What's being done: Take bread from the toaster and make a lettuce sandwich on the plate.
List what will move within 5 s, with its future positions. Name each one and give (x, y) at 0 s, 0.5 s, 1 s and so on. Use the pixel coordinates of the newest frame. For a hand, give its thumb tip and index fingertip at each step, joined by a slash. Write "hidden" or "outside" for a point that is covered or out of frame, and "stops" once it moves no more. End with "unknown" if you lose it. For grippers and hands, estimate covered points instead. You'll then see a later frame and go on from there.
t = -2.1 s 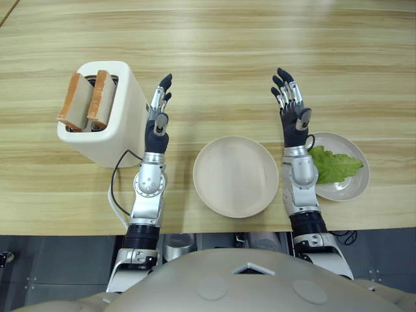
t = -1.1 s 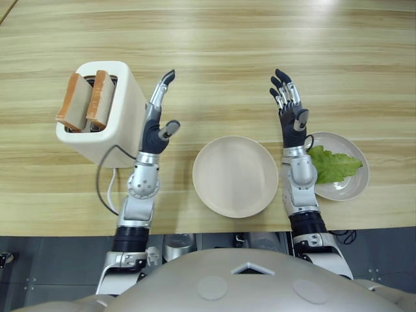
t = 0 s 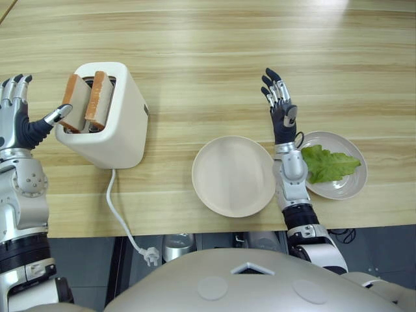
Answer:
slice of white bread: (75, 103) (79, 102) (73, 103) (80, 102) (78, 101) (75, 100) (68, 84) (59, 45) (137, 100) (216, 155) (237, 171)
left robot hand: (70, 107)/(31, 77) (73, 103)/(51, 84) (70, 104)/(66, 96) (79, 101)/(54, 77) (83, 103)/(53, 79) (80, 106)/(66, 97) (66, 83)/(51, 77) (42, 34)/(23, 37) (125, 88)/(115, 85) (208, 141)/(206, 134) (220, 151)/(228, 142)
right robot hand: (293, 107)/(267, 69) (292, 109)/(267, 69) (287, 115)/(265, 72) (283, 117)/(261, 72) (281, 118)/(260, 72) (281, 119)/(259, 72) (280, 120)/(259, 72) (283, 123)/(267, 74) (301, 137)/(297, 96) (318, 152)/(327, 117) (315, 169)/(322, 134)

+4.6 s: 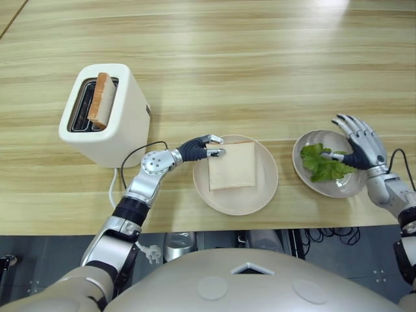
slice of white bread: (231, 166) (238, 172) (230, 173) (228, 172) stops
green lettuce leaf: (327, 163) (326, 163) (346, 150) (345, 141) (325, 134) (264, 135) (229, 162) (223, 163) (216, 165) (212, 165) (212, 164)
matte beige plate: (235, 175) (235, 174) (226, 170) (224, 170) stops
glossy beige dish: (330, 164) (330, 162) (345, 154) (347, 151) stops
left robot hand: (224, 152)/(224, 144) (219, 150)/(229, 142) (214, 148)/(224, 138) (214, 147)/(224, 136) (211, 144)/(222, 131) (191, 128)/(205, 106) (161, 121)/(173, 86) (154, 117)/(162, 77) (147, 113)/(152, 69) (134, 105)/(132, 60) (110, 93)/(99, 52)
right robot hand: (322, 155)/(333, 121) (313, 172)/(319, 138) (321, 165)/(321, 147) (323, 147)/(323, 134) (310, 132)/(310, 120) (252, 141)/(247, 131) (226, 176)/(215, 165) (227, 178)/(211, 156) (229, 180)/(207, 147) (227, 178)/(203, 144) (218, 173)/(198, 152)

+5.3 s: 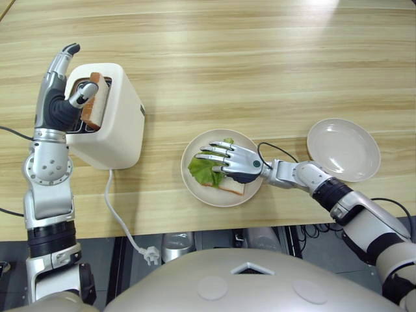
slice of white bread: (96, 101) (96, 101) (96, 101) (96, 101) (96, 101) (97, 99) (109, 86) (136, 53) (215, 124) (229, 144) (229, 165)
green lettuce leaf: (211, 164) (216, 166) (221, 172) (222, 175) stops
left robot hand: (96, 86)/(79, 47) (97, 87)/(81, 48) (98, 87)/(82, 50) (102, 91)/(88, 56) (104, 95)/(77, 61) (113, 109)/(86, 88) (110, 92)/(95, 78) (122, 52)/(108, 35) (205, 113)/(201, 102) (224, 126)/(226, 117) (229, 142)/(232, 134)
right robot hand: (213, 169)/(196, 156) (219, 169)/(202, 156) (231, 181)/(207, 161) (238, 201)/(211, 164) (235, 198)/(208, 152) (232, 197)/(205, 150) (232, 191)/(207, 142) (236, 176)/(217, 122) (270, 176)/(253, 106) (263, 207)/(229, 150) (258, 216)/(221, 167)

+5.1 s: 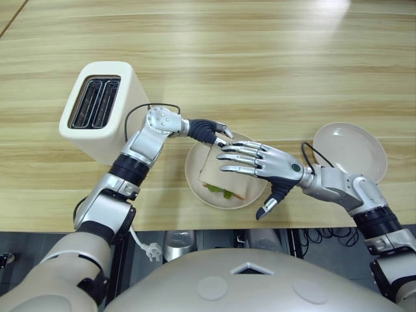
slice of white bread: (228, 174) (227, 178) (226, 181) (225, 184) (225, 185) (225, 186) (224, 187) (224, 187) (224, 187) (225, 188) (225, 153)
slice of white bread: (229, 169) (228, 169) (227, 169) (226, 168) (226, 168) (226, 167) (226, 167) (226, 167) (226, 167) (228, 169) (227, 135)
green lettuce leaf: (225, 174) (224, 177) (223, 180) (222, 182) (221, 182) (219, 182) (218, 182) (218, 182) (218, 182) (219, 184) (219, 148)
matte beige plate: (226, 170) (225, 173) (225, 175) (225, 178) (224, 178) (223, 179) (222, 180) (222, 180) (222, 180) (224, 181) (223, 147)
left robot hand: (229, 146)/(233, 137) (228, 148)/(230, 139) (226, 151)/(228, 141) (224, 149)/(224, 138) (219, 131)/(218, 115) (213, 113)/(212, 93) (205, 109)/(205, 87) (184, 159)/(192, 148) (173, 212)/(179, 207) (182, 223)/(187, 218) (193, 189)/(196, 184)
right robot hand: (257, 217)/(220, 168) (255, 221)/(218, 176) (253, 225)/(215, 183) (251, 226)/(213, 186) (249, 217)/(214, 172) (248, 209)/(215, 159) (250, 194)/(224, 147) (267, 155)/(263, 144) (278, 194)/(273, 192) (274, 220)/(270, 219) (256, 188)/(252, 187)

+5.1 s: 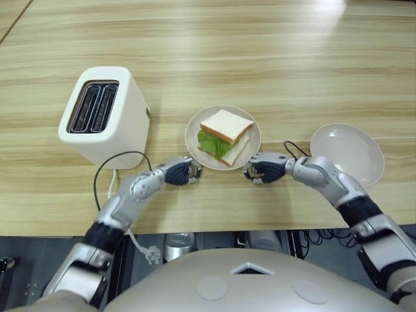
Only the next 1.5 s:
slice of white bread: (224, 144) (223, 116) (224, 110) (226, 109)
slice of white bread: (227, 127) (225, 98) (226, 92) (229, 90)
green lettuce leaf: (219, 139) (218, 111) (220, 105) (222, 103)
matte beige plate: (223, 138) (222, 109) (223, 103) (226, 101)
left robot hand: (196, 180)/(198, 175) (203, 146)/(204, 140) (197, 131)/(204, 114) (183, 119)/(200, 89)
right robot hand: (252, 179)/(248, 177) (237, 152)/(235, 146) (249, 139)/(240, 107) (278, 123)/(254, 61)

